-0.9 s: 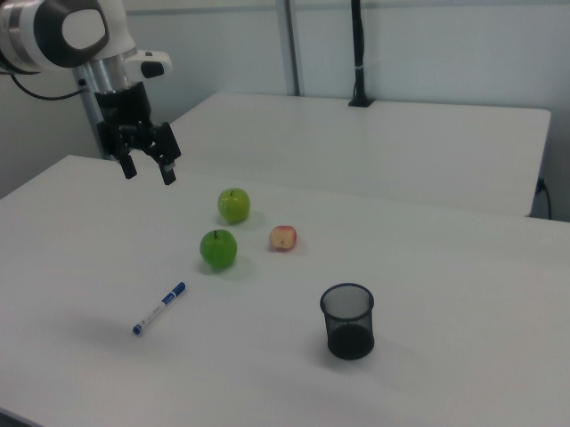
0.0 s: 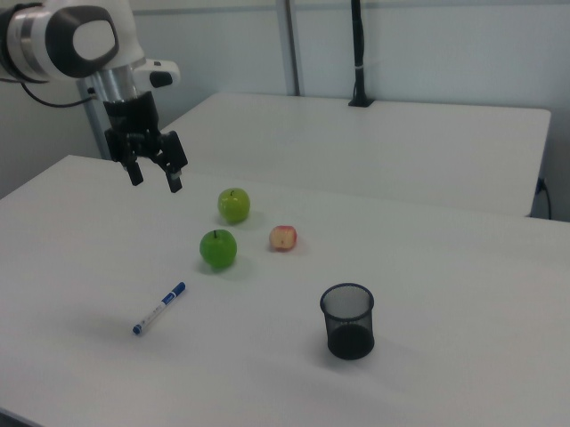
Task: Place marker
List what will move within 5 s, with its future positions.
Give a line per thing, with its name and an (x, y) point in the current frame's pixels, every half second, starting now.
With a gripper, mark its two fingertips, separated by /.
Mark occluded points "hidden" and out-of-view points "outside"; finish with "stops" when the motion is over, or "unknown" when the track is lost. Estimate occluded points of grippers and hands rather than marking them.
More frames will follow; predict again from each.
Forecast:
blue and white marker: (159, 308) (159, 308) (159, 308) (159, 308) (159, 308) (161, 308) (160, 298) (163, 282) (176, 257) (189, 233) (238, 227)
gripper: (175, 189)/(140, 183) (183, 219)/(149, 211) (183, 255)/(151, 247) (186, 281)/(155, 272) (188, 296)/(164, 289) (180, 297)/(171, 295) (178, 296)/(173, 294) (176, 262)/(170, 261) (164, 207)/(158, 205) (188, 205)/(182, 203) (253, 217)/(247, 215)

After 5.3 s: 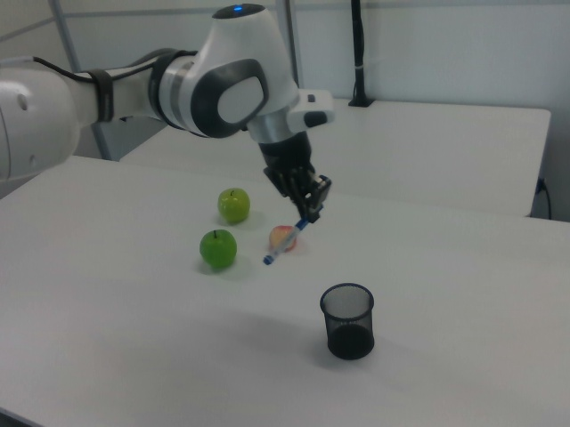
blue and white marker: (293, 235) (316, 248) (339, 261) (354, 272) (355, 278) (357, 284) (355, 293) (353, 303) (351, 310) stops
gripper: (313, 219)/(307, 217) (350, 215)/(343, 212) (371, 230)/(364, 227) (377, 251)/(371, 248) (378, 261)/(372, 258) (378, 264)/(371, 261) (378, 264)/(369, 259) (388, 265)/(354, 248) (388, 262)/(352, 244) (341, 208)/(306, 195) (203, 176)/(167, 172)

